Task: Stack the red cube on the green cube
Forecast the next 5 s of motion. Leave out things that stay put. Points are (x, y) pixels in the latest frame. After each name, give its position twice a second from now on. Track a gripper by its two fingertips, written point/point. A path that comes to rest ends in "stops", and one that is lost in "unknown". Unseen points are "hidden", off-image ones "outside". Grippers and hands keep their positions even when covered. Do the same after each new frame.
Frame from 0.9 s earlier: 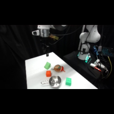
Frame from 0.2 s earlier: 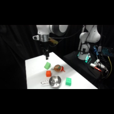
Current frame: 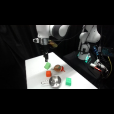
red cube: (48, 74) (48, 74) (48, 74) (48, 74) (48, 74) (48, 74) (48, 73) (48, 72) (51, 70) (56, 70) (61, 72)
gripper: (45, 57)/(46, 61) (44, 61)/(45, 66) (45, 64)/(45, 70) (45, 68)/(46, 73) (47, 70)/(47, 76) (47, 72)/(47, 76) (47, 72)/(47, 76) (46, 70)/(47, 74) (49, 69)/(49, 73) (53, 69)/(55, 73) (58, 71)/(61, 75)

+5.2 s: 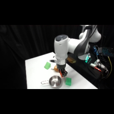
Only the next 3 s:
red cube: (63, 73) (65, 75) (67, 77) (68, 79) stops
gripper: (60, 72)/(63, 76) (63, 75)/(66, 78) (64, 76)/(68, 80) (64, 78)/(69, 82) (63, 76)/(70, 82) (61, 74)/(68, 80) (58, 70)/(64, 76)

